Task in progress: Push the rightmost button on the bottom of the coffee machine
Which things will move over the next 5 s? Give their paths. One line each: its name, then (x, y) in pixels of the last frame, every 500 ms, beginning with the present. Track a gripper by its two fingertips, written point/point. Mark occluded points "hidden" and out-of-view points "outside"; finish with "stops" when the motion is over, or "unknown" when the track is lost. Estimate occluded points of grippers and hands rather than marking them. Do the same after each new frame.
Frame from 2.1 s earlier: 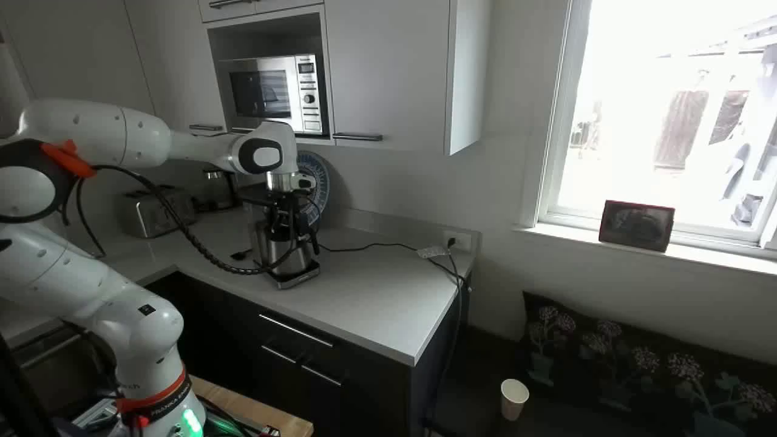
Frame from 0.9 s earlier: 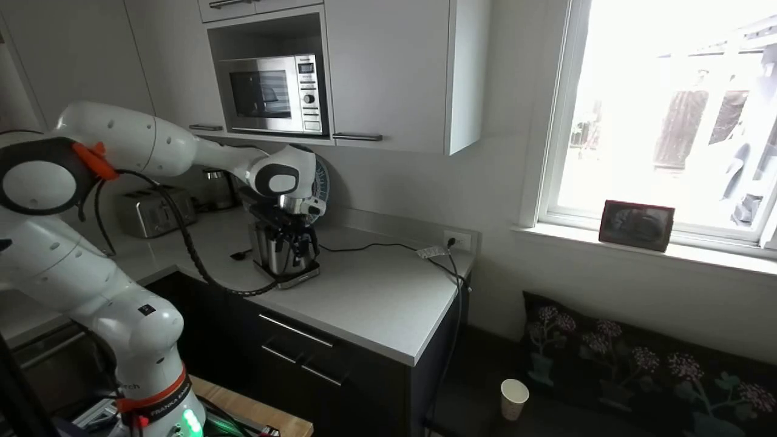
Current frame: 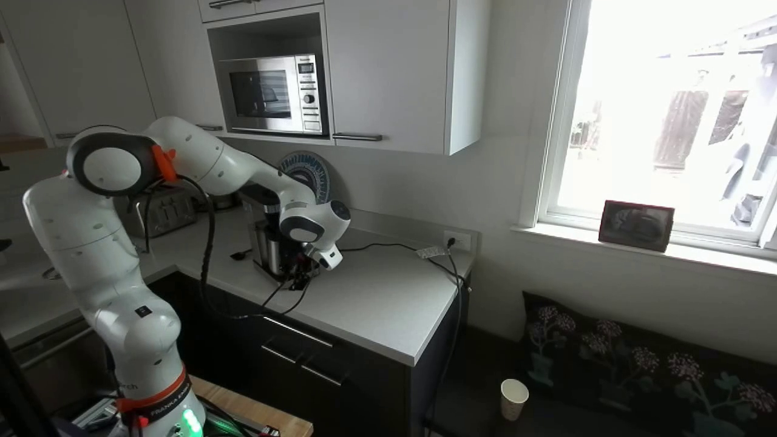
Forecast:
gripper: (292, 290)/(291, 268) (291, 292)/(292, 269) (285, 303)/(292, 281) (298, 307)/(310, 286) (306, 300)/(319, 281) (307, 300)/(319, 281) (305, 291)/(319, 273) (309, 280)/(316, 270) (313, 277)/(313, 277) stops

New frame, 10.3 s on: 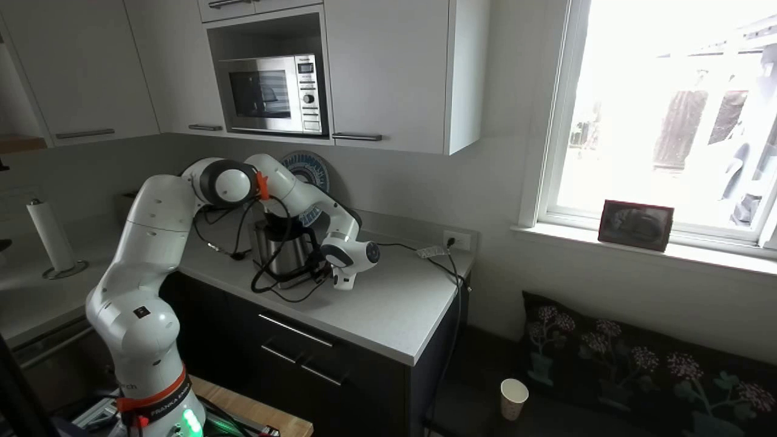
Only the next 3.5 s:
gripper: (314, 278)/(314, 278) (314, 278)/(314, 278) (314, 278)/(314, 278) (317, 283)/(318, 282) (327, 292)/(331, 280) (333, 291)/(337, 271) (334, 289)/(332, 270) (327, 283)/(320, 265)

